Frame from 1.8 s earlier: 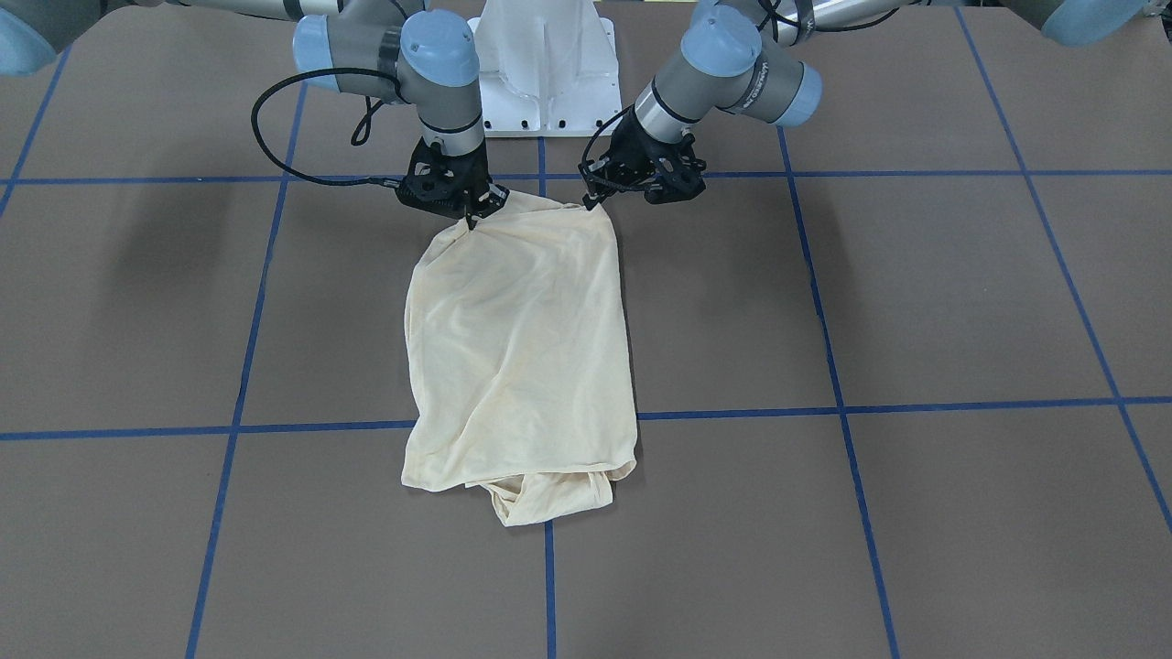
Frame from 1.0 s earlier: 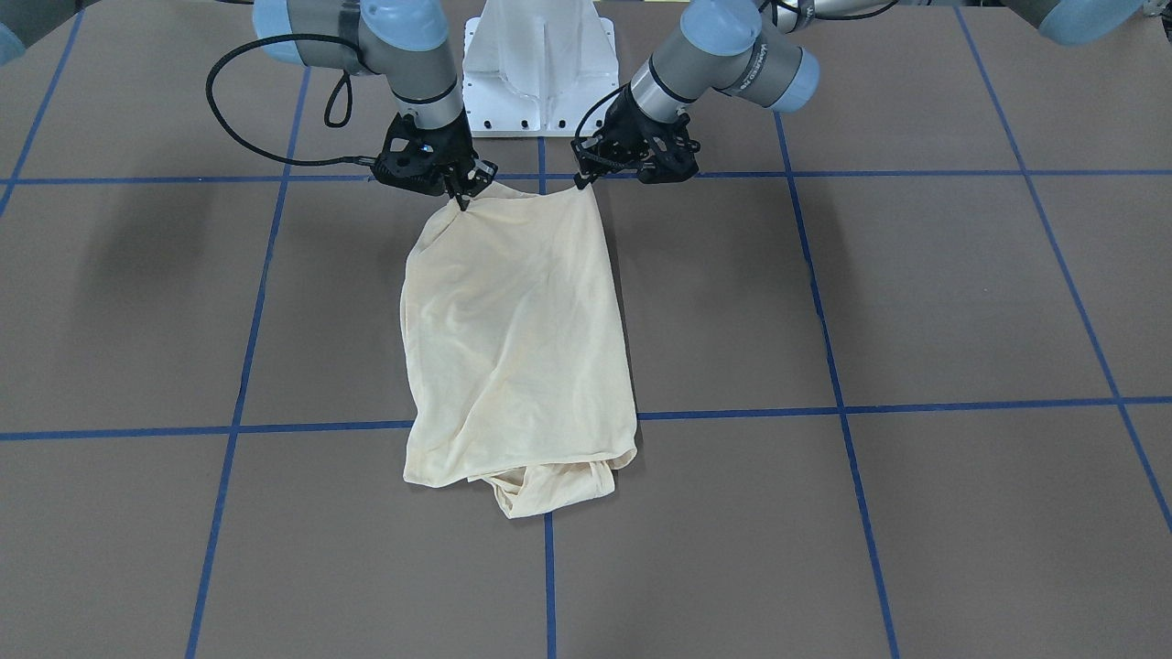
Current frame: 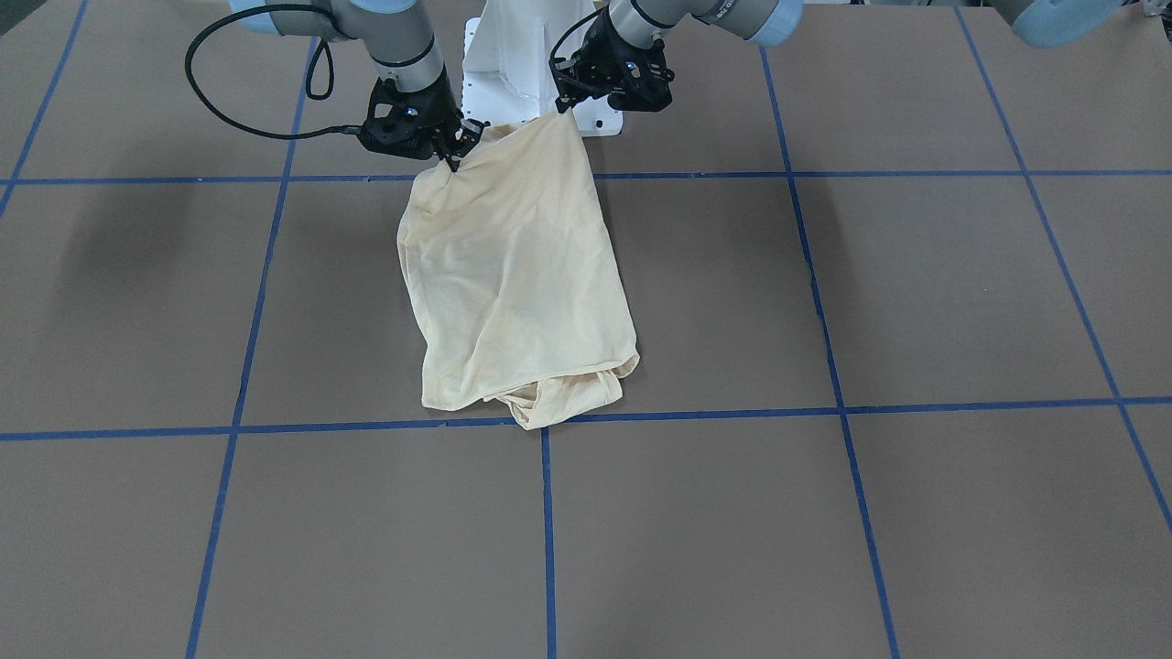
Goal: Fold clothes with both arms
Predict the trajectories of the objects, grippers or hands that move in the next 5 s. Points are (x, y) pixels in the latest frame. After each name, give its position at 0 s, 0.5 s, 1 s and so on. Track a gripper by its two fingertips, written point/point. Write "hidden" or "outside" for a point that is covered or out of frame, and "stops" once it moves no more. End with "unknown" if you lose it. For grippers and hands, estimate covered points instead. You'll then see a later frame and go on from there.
cream shirt: (516, 275) (524, 303) (531, 331) (534, 345) (533, 347) (532, 349) (529, 350) (527, 352) (526, 354) (526, 362) (526, 368)
robot's left gripper: (561, 115)/(560, 115) (585, 169)/(584, 169) (610, 288)/(609, 288) (629, 337)/(628, 337) (635, 343)/(634, 343) (629, 338)/(627, 338) (682, 343)/(635, 350) (734, 334)/(677, 344) (754, 327)/(695, 337) stops
robot's right gripper: (454, 170)/(451, 170) (453, 230)/(450, 230) (478, 329)/(474, 328) (486, 388)/(483, 387) (483, 396)/(479, 396) (499, 396)/(484, 393) (504, 406)/(443, 397) (550, 352)/(482, 349) (560, 330)/(496, 337) (569, 366)/(505, 374) (588, 421)/(520, 433)

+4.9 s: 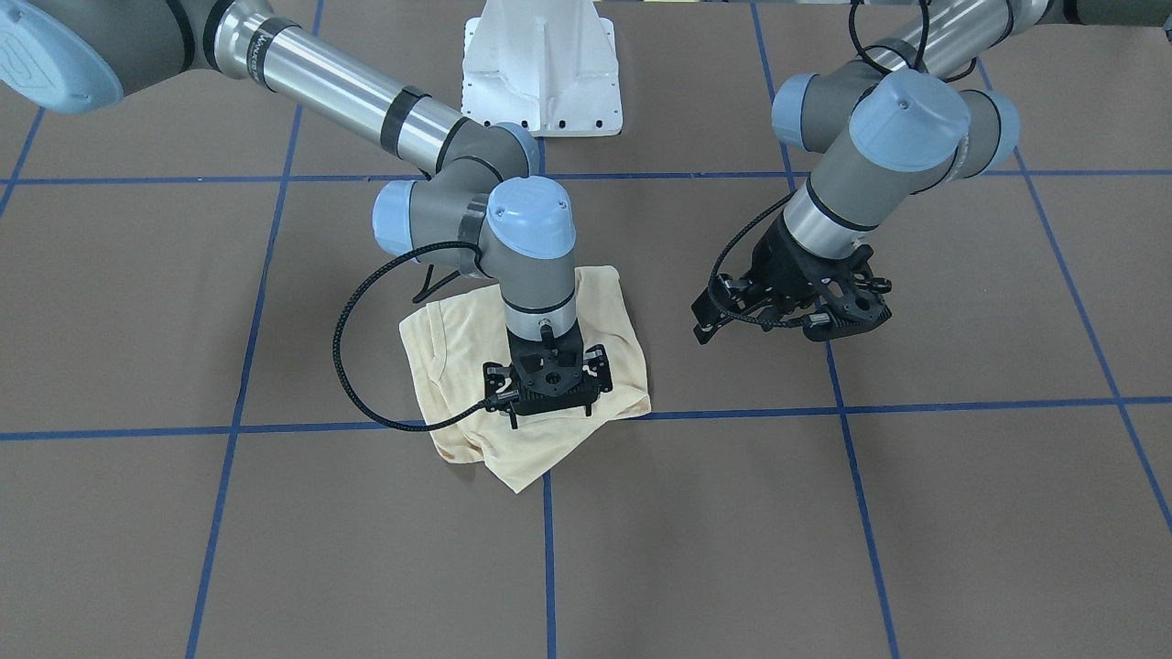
robot's left gripper: (759, 328)/(700, 338) (771, 332)/(712, 344) (838, 328)/(775, 330) (1009, 325)/(938, 322) outside/(1136, 320) outside outside outside outside outside outside
robot's right gripper: (584, 411)/(517, 423) (595, 437)/(525, 451) (531, 429)/(455, 442) (322, 415)/(232, 431) (48, 380)/outside outside outside outside outside outside outside

